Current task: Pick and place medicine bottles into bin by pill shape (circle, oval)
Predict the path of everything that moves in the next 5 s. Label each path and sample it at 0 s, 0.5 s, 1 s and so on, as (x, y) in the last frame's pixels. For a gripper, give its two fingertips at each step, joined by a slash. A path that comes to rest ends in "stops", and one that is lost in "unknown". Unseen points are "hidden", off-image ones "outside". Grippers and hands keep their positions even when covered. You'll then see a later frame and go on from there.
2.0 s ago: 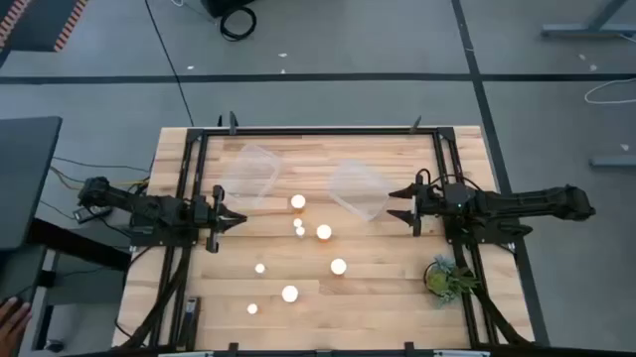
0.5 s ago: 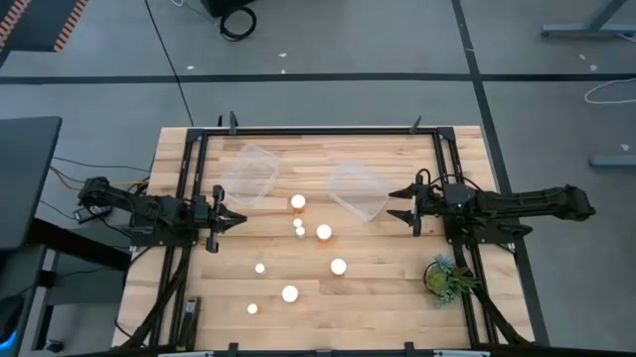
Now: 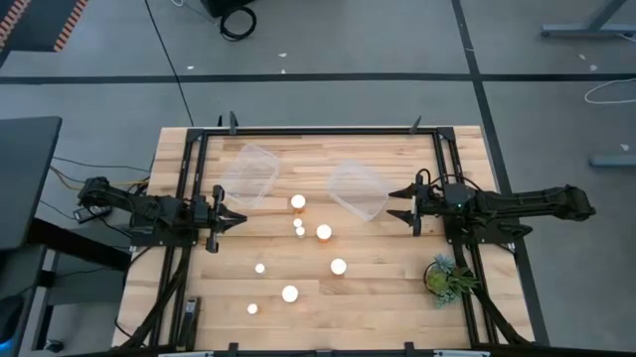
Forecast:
robot's left gripper: (246, 218)/(246, 220) (246, 217)/(246, 219) (247, 232)/(247, 232) (257, 235)/(257, 236) (264, 224)/(265, 228) (255, 244)/(255, 252) (251, 267)/(255, 276) (241, 293)/(253, 302) (229, 316)/(242, 323) (238, 319)/(249, 326) (235, 316)/(245, 323)

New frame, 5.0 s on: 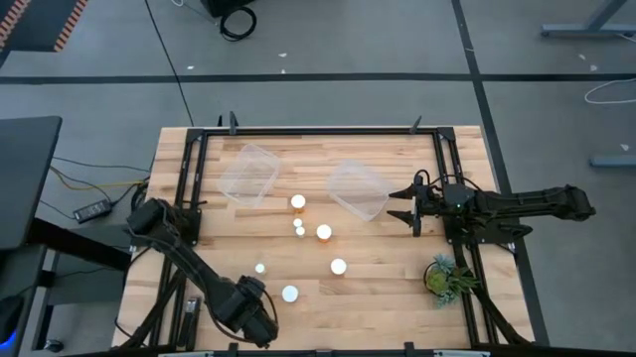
robot's left gripper: (235, 316)/(245, 323) (234, 314)/(249, 325) (244, 308)/(257, 316) (249, 308)/(258, 315) (250, 309)/(257, 314) (253, 305)/(259, 310) (263, 289)/(269, 294) (268, 269)/(273, 276) (277, 235)/(281, 242) (280, 202)/(282, 209) (269, 169)/(271, 176)

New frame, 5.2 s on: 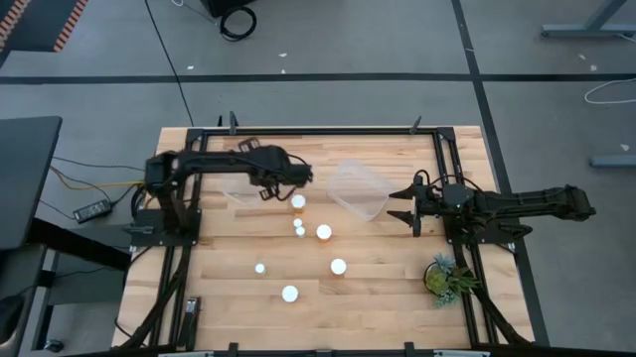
robot's left gripper: (253, 161)/(256, 168) (254, 158)/(260, 162) (252, 166)/(258, 169) (249, 171)/(255, 175) (248, 168)/(259, 174) (257, 161)/(269, 168) (271, 179)/(282, 188) (280, 209)/(291, 218) (278, 232)/(288, 242) (272, 254)/(281, 265) (260, 262)/(269, 271)

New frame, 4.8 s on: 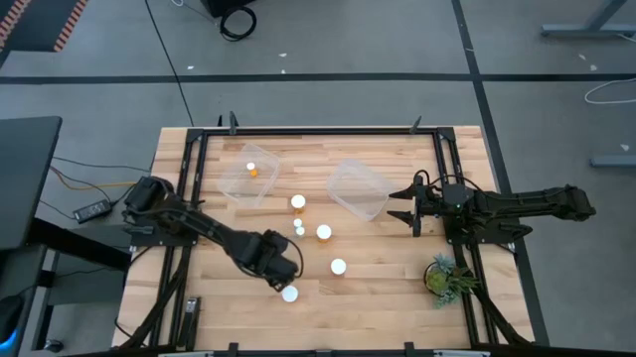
robot's left gripper: (264, 260)/(274, 270) (260, 263)/(269, 273) (261, 265)/(268, 272) (257, 266)/(265, 275) (256, 266)/(263, 274) (259, 264)/(263, 270) (263, 234)/(267, 241) (262, 205)/(266, 212) (249, 186)/(254, 193) (243, 181)/(247, 188) (237, 182)/(241, 188)

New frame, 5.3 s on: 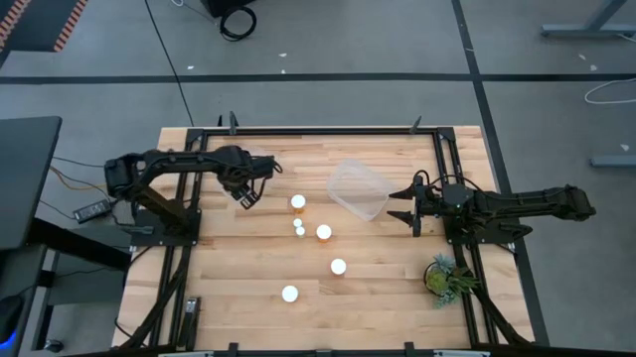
robot's left gripper: (232, 185)/(237, 191) (230, 188)/(237, 194) (228, 186)/(238, 195) (232, 181)/(241, 189) (253, 178)/(262, 186) (273, 206)/(281, 215) (287, 218)/(289, 230) (303, 215)/(295, 227) (304, 216)/(292, 227) (303, 220)/(293, 228) (300, 221)/(294, 226)

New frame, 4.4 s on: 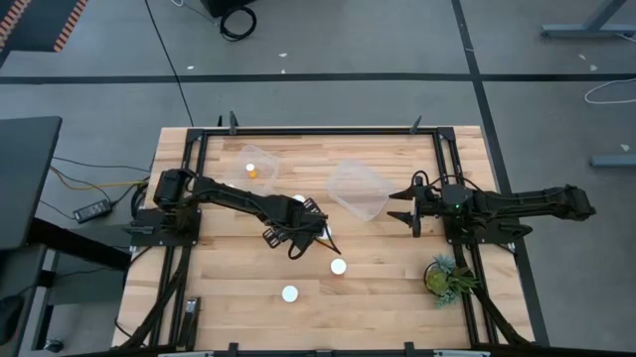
robot's left gripper: (304, 220)/(292, 228) (301, 221)/(294, 227) (296, 220)/(291, 226) (280, 212)/(276, 218) (270, 184)/(269, 192) (258, 172)/(258, 180) (248, 179)/(249, 186) (246, 181)/(247, 189) (245, 182)/(246, 191) (251, 174)/(252, 187) (280, 192)/(281, 205)

